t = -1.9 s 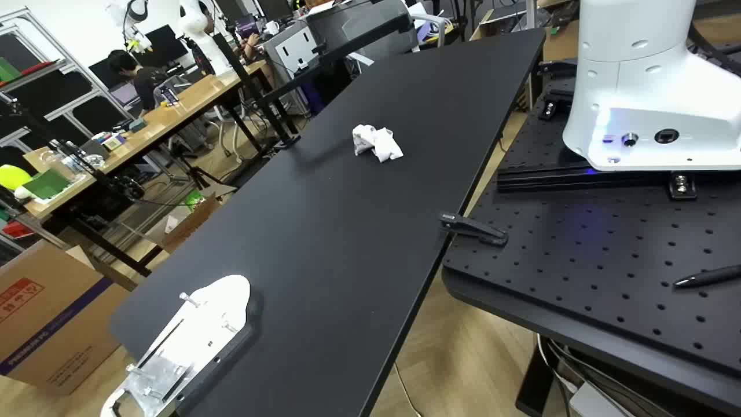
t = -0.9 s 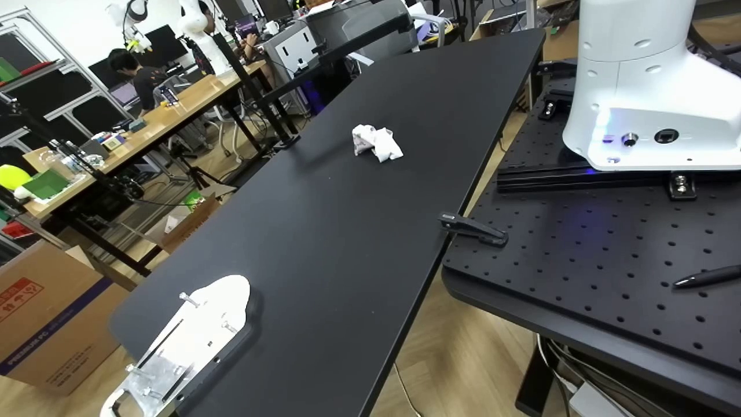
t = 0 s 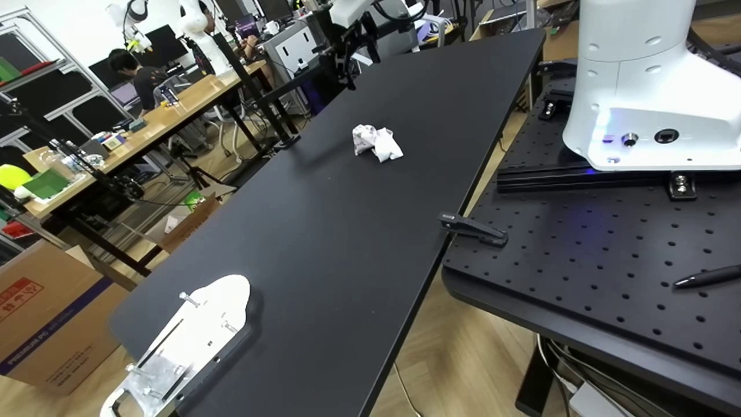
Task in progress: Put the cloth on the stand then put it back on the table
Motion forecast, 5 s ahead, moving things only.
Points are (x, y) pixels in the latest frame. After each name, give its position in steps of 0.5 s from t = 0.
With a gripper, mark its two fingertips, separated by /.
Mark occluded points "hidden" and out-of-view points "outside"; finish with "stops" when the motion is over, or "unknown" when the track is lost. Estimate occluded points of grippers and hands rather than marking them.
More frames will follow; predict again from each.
white patterned cloth: (377, 142) (377, 142) (377, 142) (378, 143) (376, 141) (368, 133) (356, 111) (343, 54) (351, 14) (371, 10) (385, 15)
black robot gripper: (353, 89)/(377, 63) (358, 100)/(382, 73) (366, 122)/(386, 96) (374, 139)/(389, 116) (381, 138)/(389, 125) (374, 126)/(380, 118) (360, 97)/(365, 92) (345, 54)/(350, 50) outside outside outside

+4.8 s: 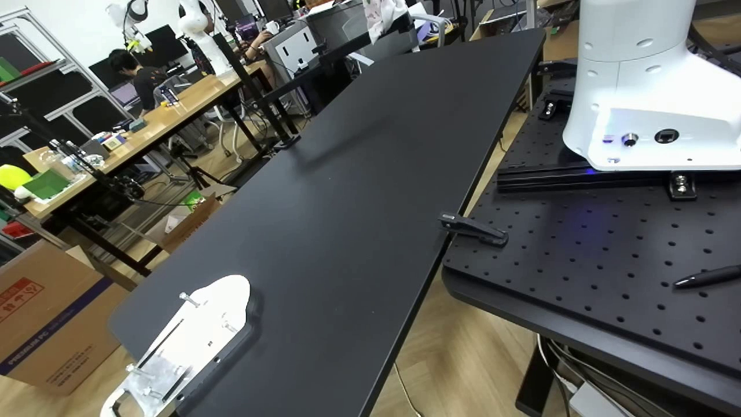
white patterned cloth: (383, 12) (388, 21) (392, 29) (394, 32) (394, 31) (394, 31) (394, 31) (395, 31) (396, 31) (369, 38) (363, 76)
black robot gripper: outside (394, 13)/(398, 9) (397, 18)/(402, 13) (393, 19)/(405, 6) outside outside outside outside (383, 20)/(388, 15) (355, 27)/(360, 24) (347, 66)/(351, 62)

